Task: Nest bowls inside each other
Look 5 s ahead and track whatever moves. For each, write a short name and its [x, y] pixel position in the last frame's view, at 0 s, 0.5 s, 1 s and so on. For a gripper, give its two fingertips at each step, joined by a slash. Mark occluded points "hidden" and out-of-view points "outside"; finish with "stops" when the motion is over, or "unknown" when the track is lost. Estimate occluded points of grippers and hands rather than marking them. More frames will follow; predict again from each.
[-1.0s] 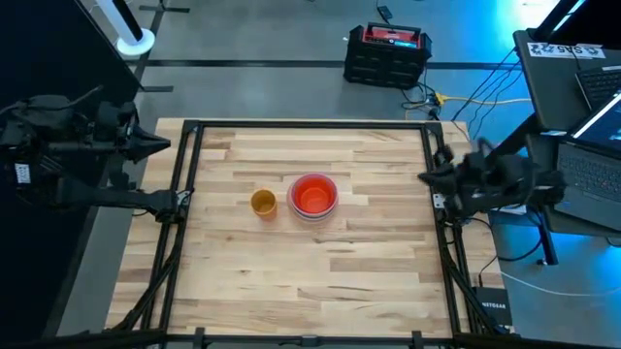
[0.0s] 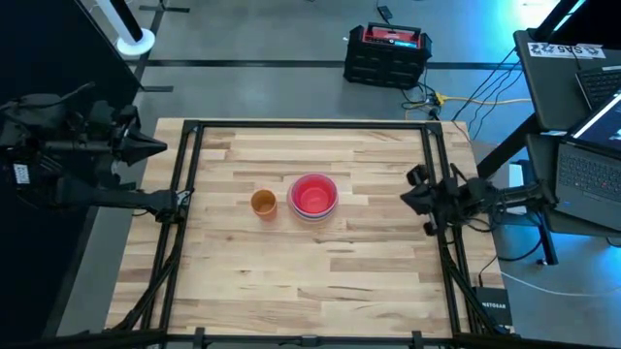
robot's left gripper: [169, 148]/[169, 148] [169, 147]/[169, 147] [177, 147]/[177, 147] [213, 162]/[213, 162] [220, 178]/[220, 178] [234, 188]/[234, 188] [240, 192]/[240, 192] stops

